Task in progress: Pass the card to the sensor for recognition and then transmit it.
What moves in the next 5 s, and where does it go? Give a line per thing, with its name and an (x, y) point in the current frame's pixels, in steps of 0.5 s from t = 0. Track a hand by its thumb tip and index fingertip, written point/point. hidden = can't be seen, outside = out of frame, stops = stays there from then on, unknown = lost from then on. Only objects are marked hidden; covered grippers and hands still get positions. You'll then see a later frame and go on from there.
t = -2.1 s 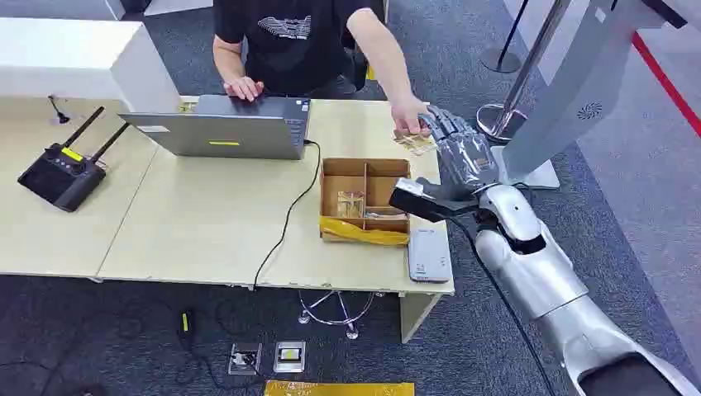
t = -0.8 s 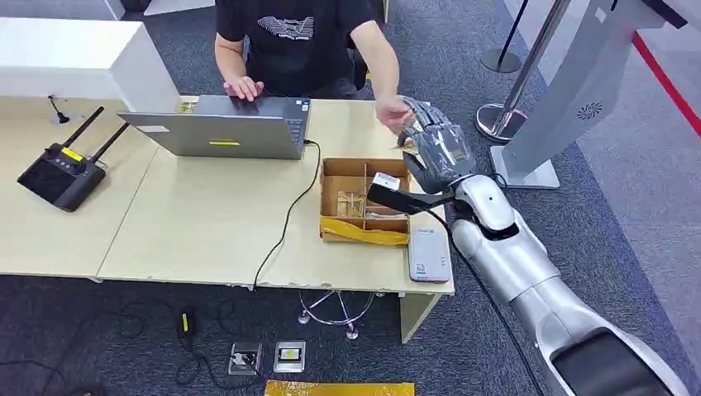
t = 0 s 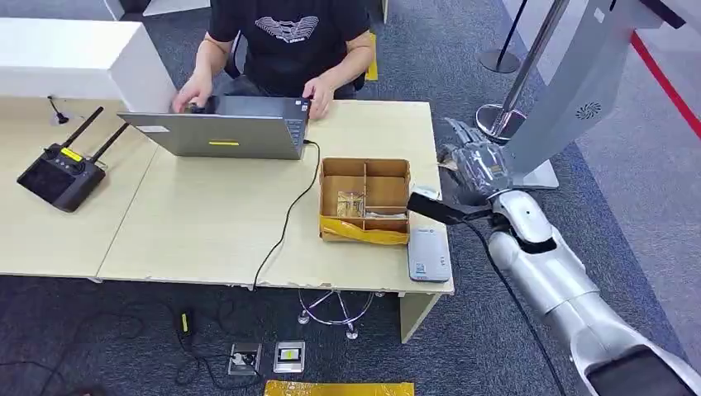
yellow printed card: (448, 166) (478, 184) (494, 216) (487, 226) (461, 233) (440, 235) (437, 247) (433, 249) (430, 252) (441, 245) (462, 232)
robot hand: (447, 171)/(441, 162) (480, 188)/(474, 179) (493, 220)/(487, 211) (490, 231)/(484, 222) (463, 236)/(458, 229) (438, 241)/(433, 233) (434, 252)/(429, 244) (431, 254)/(426, 247) (427, 257)/(423, 250) (440, 250)/(436, 243) (464, 237)/(460, 228)
human hand on the left: (202, 105)/(180, 112) (206, 107)/(185, 113) (210, 96)/(193, 110) (204, 2)/(186, 0) (233, 2)/(223, 0) (239, 4)/(230, 0) (229, 2)/(219, 0) (231, 4)/(222, 0) (234, 5)/(225, 0) (239, 7)/(232, 5) (246, 8)/(242, 14)
human hand on the right: (306, 95)/(312, 116) (302, 95)/(311, 116) (313, 94)/(319, 116) (311, 96)/(317, 115) (307, 95)/(314, 115) (306, 95)/(313, 115) (308, 90)/(315, 110) (289, 91)/(292, 106) (270, 92)/(268, 102) (264, 91)/(259, 100) (266, 90)/(260, 100)

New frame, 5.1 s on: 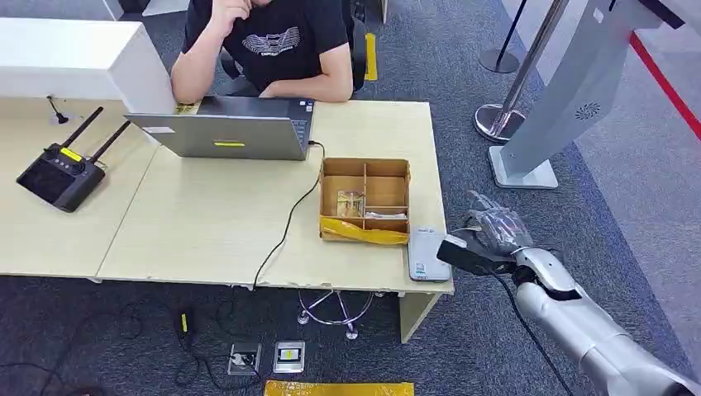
yellow printed card: (467, 230) (462, 171) (423, 137) (397, 138) (380, 142) (379, 140) (364, 119) (353, 139) stops
robot hand: (469, 234)/(464, 225) (460, 176)/(455, 167) (417, 143)/(412, 135) (394, 144)/(388, 136) (383, 149)/(378, 141) (382, 150)/(378, 142) (380, 175)/(367, 108) (366, 149)/(379, 100) (393, 137)/(410, 93) (414, 163)/(430, 109) (418, 210)/(434, 135)
human hand on the left: (248, 9)/(244, 15) (242, 7)/(239, 6) (235, 5)/(230, 0) (230, 2)/(223, 0) (226, 1)/(217, 0) (225, 1)/(217, 0) (223, 1)/(216, 0) (222, 3)/(212, 0) (226, 4)/(213, 0) (225, 3)/(214, 0) (227, 4)/(221, 0)
human hand on the right: (266, 90)/(261, 100) (267, 89)/(262, 99) (262, 66)/(258, 75) (300, 84)/(302, 90) (369, 140)/(382, 139) (367, 136)/(381, 140) (359, 110)/(368, 117) (347, 126)/(354, 141) stops

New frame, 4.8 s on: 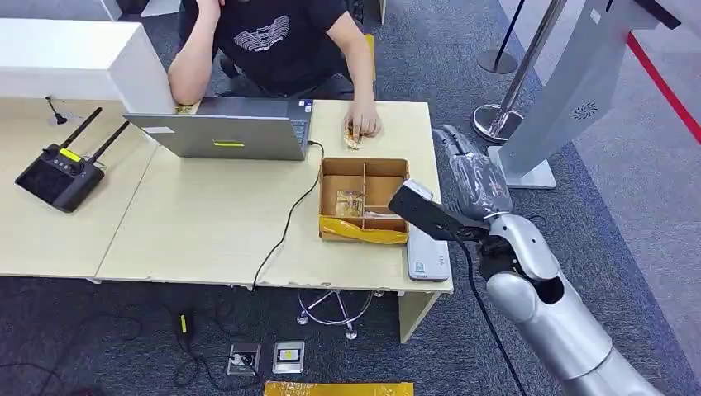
robot hand: (422, 201)/(434, 130) (413, 222)/(435, 141) (389, 233)/(411, 157) (369, 239)/(388, 169) (359, 242)/(375, 172) (342, 236)/(352, 168) (337, 235)/(347, 173) (346, 241)/(355, 180) (355, 246)/(363, 187) (365, 245)/(377, 187) (368, 243)/(384, 186)
human hand on the left: (223, 2)/(216, 0) (233, 6)/(228, 0) (239, 7)/(234, 1) (240, 6)/(234, 2) (233, 3)/(225, 0) outside (286, 80)/(282, 91) (286, 85)/(281, 94) (286, 90)/(279, 98) stops

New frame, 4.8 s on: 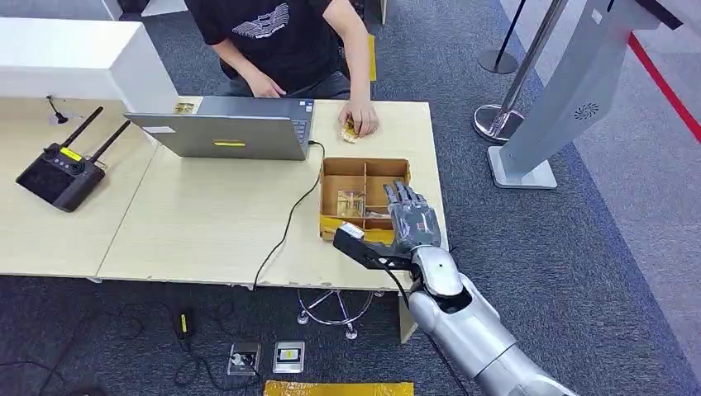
robot hand: (370, 243)/(386, 186) (364, 243)/(382, 186) (358, 243)/(377, 187) (357, 241)/(373, 185) (362, 235)/(375, 179) (365, 232)/(379, 176) (372, 232)/(387, 178) (383, 231)/(399, 181) (391, 231)/(407, 183) (385, 232)/(397, 180) (380, 232)/(389, 180)

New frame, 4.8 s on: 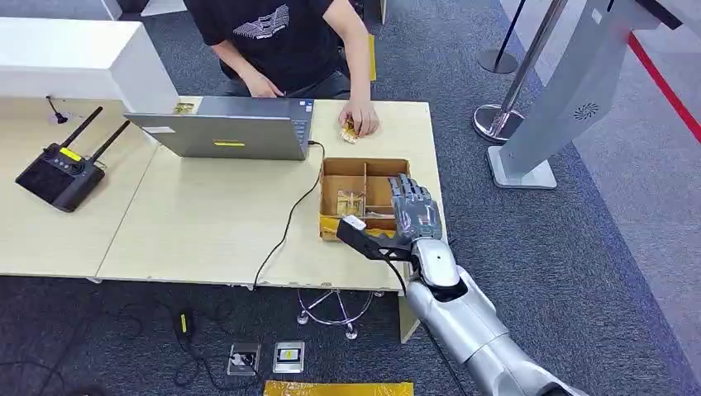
yellow printed card: (384, 216) (384, 216) (384, 216) hidden hidden hidden (347, 128) (336, 127) (333, 126) (342, 121) (356, 113)
robot hand: (381, 233)/(391, 178) (378, 232)/(386, 183) (375, 230)/(380, 187) (374, 217)/(376, 185) (373, 202)/(372, 181) (373, 187)/(369, 177) (355, 141)/(349, 132) (339, 132)/(332, 124) (335, 133)/(328, 126) (350, 131)/(351, 104) (376, 126)/(390, 66)
human hand on the right: (341, 121)/(356, 132) (341, 121)/(356, 132) (341, 121)/(356, 132) (340, 121)/(356, 132) (340, 121)/(356, 132) (340, 120)/(356, 132) (334, 101)/(347, 110) (325, 95)/(337, 104) (324, 104)/(335, 113) (333, 104)/(342, 113) (345, 105)/(353, 113)

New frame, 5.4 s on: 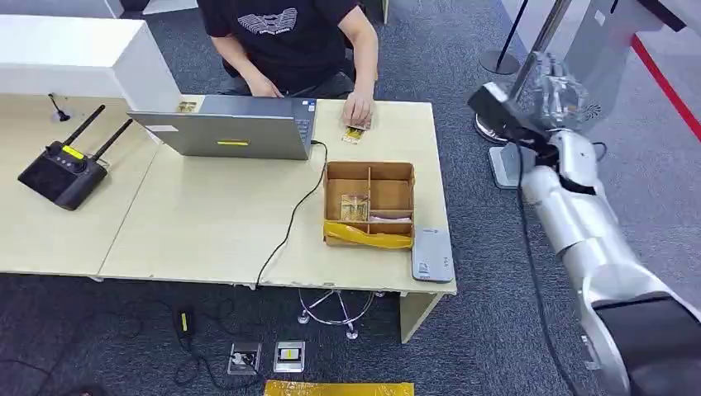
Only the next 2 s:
human hand on the left: (280, 95)/(272, 102) (282, 95)/(273, 102) (288, 92)/(282, 98) (274, 86)/(267, 97) (265, 82)/(259, 96)
human hand on the right: (346, 118)/(354, 125) (345, 120)/(353, 130) (348, 108)/(357, 118) (344, 103)/(355, 113) (341, 100)/(354, 109)

